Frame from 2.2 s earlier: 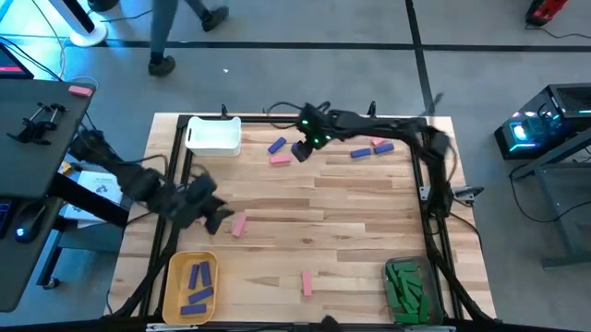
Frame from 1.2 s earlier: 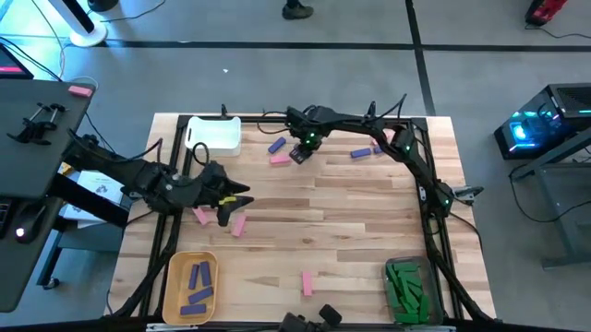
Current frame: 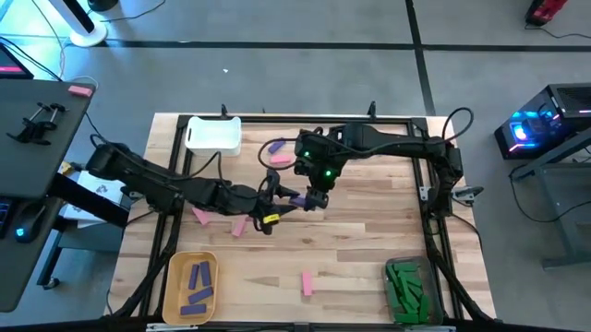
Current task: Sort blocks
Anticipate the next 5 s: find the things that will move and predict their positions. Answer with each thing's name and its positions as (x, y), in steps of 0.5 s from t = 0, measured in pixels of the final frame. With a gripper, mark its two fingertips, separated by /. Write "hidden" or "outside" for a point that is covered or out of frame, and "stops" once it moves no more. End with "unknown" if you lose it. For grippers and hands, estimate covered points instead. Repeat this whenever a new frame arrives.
blue block: (299, 202) (298, 205) (292, 205) (227, 250) (189, 278) (192, 283) (194, 290) stops
blue block: hidden hidden (360, 153) (360, 153) (360, 153) (360, 153) (360, 153) (360, 153) (361, 153) (356, 164) (343, 189)
robot's left gripper: (300, 194)/(297, 205) (303, 205)/(302, 207) (286, 201)/(286, 203) (217, 256)/(217, 258) (175, 283)/(175, 285) (191, 269)/(193, 284) (221, 198)/(228, 209) (230, 186)/(238, 196) stops
robot's right gripper: (309, 203)/(309, 203) (307, 205)/(307, 204) (309, 195)/(311, 186) (321, 182)/(322, 173) (324, 191)/(325, 182) (341, 193)/(341, 184) (355, 167)/(363, 161) (354, 153)/(363, 147) (358, 149)/(359, 148) (365, 156)/(366, 156) (351, 175)/(351, 175)

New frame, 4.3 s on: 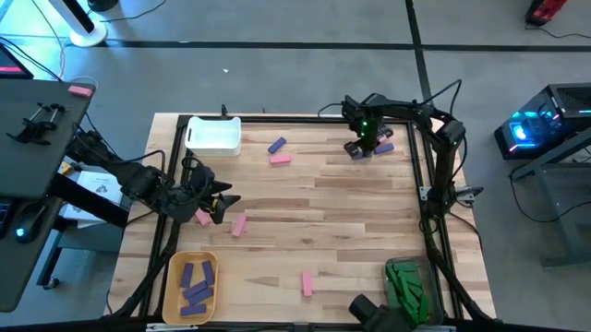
blue block: (361, 154) (348, 179) (335, 204) (322, 229) (321, 228) (321, 228) (312, 218) (279, 205) (276, 208) (283, 214) (289, 219)
robot's left gripper: (233, 186)/(240, 196) (233, 185)/(240, 196) (233, 185)/(240, 196) (233, 185)/(240, 198) (236, 186)/(242, 199) (236, 186)/(242, 199) (236, 181)/(242, 195) (245, 164)/(252, 179) (268, 195)/(264, 210) (282, 208)/(277, 220) (286, 216)/(282, 223)
robot's right gripper: (366, 155)/(366, 155) (356, 165)/(356, 165) (341, 198)/(341, 198) (323, 223)/(322, 223) (322, 227)/(319, 220) (325, 231)/(319, 216) (322, 220)/(322, 218) (278, 200)/(278, 200) (278, 214)/(278, 214) (286, 218)/(286, 218) (286, 218)/(286, 218)

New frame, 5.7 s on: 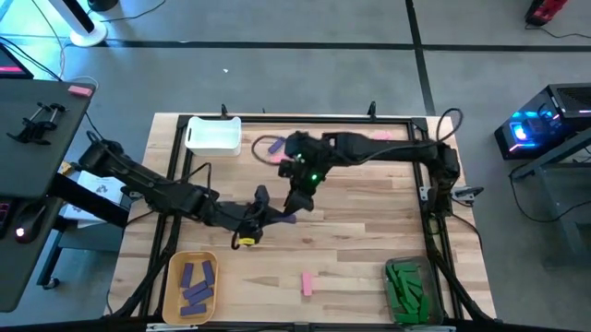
blue block: (286, 219) (233, 234) (186, 276) stops
robot's left gripper: (283, 216)/(282, 218) (230, 234)/(230, 236) (179, 285)/(179, 287) (187, 275)/(190, 286) (214, 238)/(218, 248) (224, 216)/(230, 225) (229, 206)/(235, 216) (229, 206)/(235, 215) (230, 201)/(237, 210) (230, 200)/(238, 209) (237, 184)/(245, 194)
robot's right gripper: (285, 214)/(286, 209) (285, 189)/(286, 179) (284, 179)/(285, 169) (305, 183)/(305, 173) (328, 150)/(331, 141) (363, 143)/(373, 140) (384, 145)/(385, 145) (385, 146)/(385, 146) (386, 146)/(386, 146) (373, 154)/(373, 154) (343, 198)/(343, 198)

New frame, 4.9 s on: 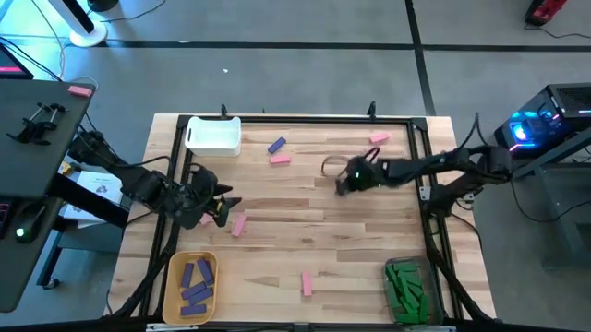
blue block: hidden (347, 237) (348, 227) (349, 227) (349, 228) (346, 226) (328, 218) (314, 212) (314, 214) (313, 216) (313, 219)
robot's left gripper: (234, 188)/(241, 197) (258, 187)/(264, 200) (264, 198)/(269, 211) (264, 196)/(269, 208) (265, 194)/(270, 208) (266, 194)/(270, 209) (280, 168)/(282, 184) (305, 198)/(299, 210) (309, 206)/(304, 218) (313, 203)/(308, 216) (315, 211)/(313, 217)
robot's right gripper: (346, 187)/(346, 187) (351, 235)/(351, 235) (339, 209)/(339, 209) (349, 229)/(349, 229) (349, 228)/(358, 229) (352, 232)/(361, 233) (334, 220)/(335, 220) (317, 217)/(317, 217) (315, 216)/(315, 216) (318, 222)/(318, 222) (319, 223)/(319, 223)

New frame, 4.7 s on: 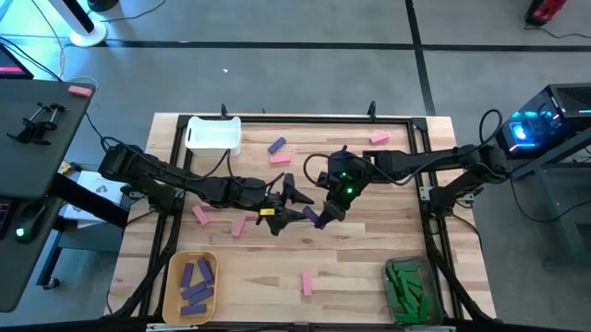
blue block: (313, 217) (314, 221) (285, 213) (223, 235) (190, 279) (195, 287) (203, 290) stops
blue block: (276, 145) (276, 145) (276, 145) (276, 145) (276, 145) (276, 145) (276, 145) (276, 145) (276, 146) (271, 154) (248, 193)
robot's left gripper: (314, 205)/(309, 217) (313, 216)/(313, 217) (295, 203)/(295, 205) (214, 240)/(214, 242) (177, 290)/(178, 292) (196, 259)/(200, 269) (250, 155)/(258, 162) (268, 132)/(275, 140) (272, 141)/(278, 149) (273, 152)/(274, 154) (267, 136)/(268, 139)
robot's right gripper: (319, 223)/(319, 223) (320, 224)/(320, 224) (316, 213)/(318, 209) (297, 185)/(300, 179) (288, 191)/(288, 186) (296, 186)/(294, 181) (308, 172)/(306, 164) (299, 164)/(303, 158) (297, 169)/(302, 163) stops

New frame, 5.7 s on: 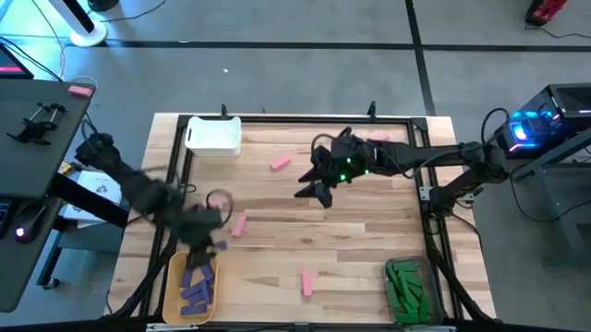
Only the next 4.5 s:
blue block: (217, 247) (187, 276) stops
pink block: (239, 225) (239, 225) hidden hidden (239, 225) (241, 214) (246, 194) hidden hidden hidden
robot's left gripper: (214, 247)/(215, 250) (182, 277)/(182, 283) (201, 258)/(205, 272) (236, 213)/(248, 221) (236, 219)/(249, 226) (237, 223)/(249, 228) (237, 211)/(248, 217) (239, 192)/(247, 200) (238, 193)/(245, 201) (239, 178)/(241, 180)
robot's right gripper: (297, 193)/(298, 183) (296, 220)/(299, 211) (300, 236)/(303, 226) (303, 239)/(305, 228) (305, 239)/(308, 228) (307, 242)/(309, 230) (308, 245)/(310, 233) (306, 240)/(310, 229) stops

